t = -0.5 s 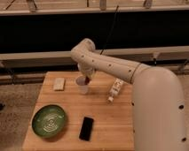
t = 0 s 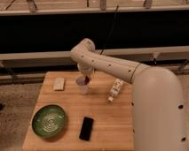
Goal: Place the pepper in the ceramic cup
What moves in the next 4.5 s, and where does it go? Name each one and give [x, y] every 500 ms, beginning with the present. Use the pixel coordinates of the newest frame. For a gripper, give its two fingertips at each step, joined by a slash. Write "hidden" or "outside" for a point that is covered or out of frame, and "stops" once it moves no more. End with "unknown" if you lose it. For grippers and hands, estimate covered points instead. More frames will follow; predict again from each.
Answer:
robot's right gripper: [88, 80]/[87, 79] [88, 79]/[87, 79] [88, 79]/[87, 79] [88, 79]/[87, 79] [88, 79]/[87, 79] [87, 79]/[86, 79] [88, 79]/[86, 79] [89, 80]/[84, 78] [91, 81]/[82, 78] [93, 81]/[81, 77]

